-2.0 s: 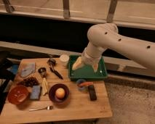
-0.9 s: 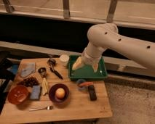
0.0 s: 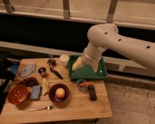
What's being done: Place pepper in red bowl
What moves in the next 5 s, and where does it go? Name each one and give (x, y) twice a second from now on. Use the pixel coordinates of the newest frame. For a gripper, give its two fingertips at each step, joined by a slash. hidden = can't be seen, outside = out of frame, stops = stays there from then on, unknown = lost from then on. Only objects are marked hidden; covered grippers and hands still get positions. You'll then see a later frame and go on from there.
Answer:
red pepper: (86, 84) (86, 84) (86, 84) (86, 84) (86, 84) (86, 84) (86, 84) (85, 84) (83, 83) (83, 79) (86, 75)
small blue cup: (82, 85) (82, 85) (82, 85) (82, 85) (82, 85) (82, 85) (82, 85) (82, 85) (79, 84) (79, 84) (81, 83)
robot's right gripper: (76, 69)/(96, 70) (70, 70)/(89, 70) (74, 72)/(92, 71) (78, 73)/(96, 73) (82, 77)/(100, 79) (85, 81)/(101, 86) (83, 80)/(98, 85) (81, 80)/(95, 85) (81, 81)/(90, 84) (86, 82)/(87, 83) (86, 76)/(87, 76)

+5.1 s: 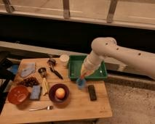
red pepper: (86, 74) (79, 70) (71, 66) (64, 62) (45, 67) (31, 73) (19, 81) (20, 85) (23, 92) (23, 93) (24, 93)
robot's right gripper: (86, 74)/(87, 74) (76, 66)/(77, 66) (65, 63)/(66, 63) (65, 63)/(66, 63) (50, 65)/(51, 65) (26, 75)/(28, 75) (20, 82)/(22, 81) (21, 84)/(23, 84) (21, 91)/(28, 88) (17, 93)/(30, 88) (17, 90)/(31, 85)

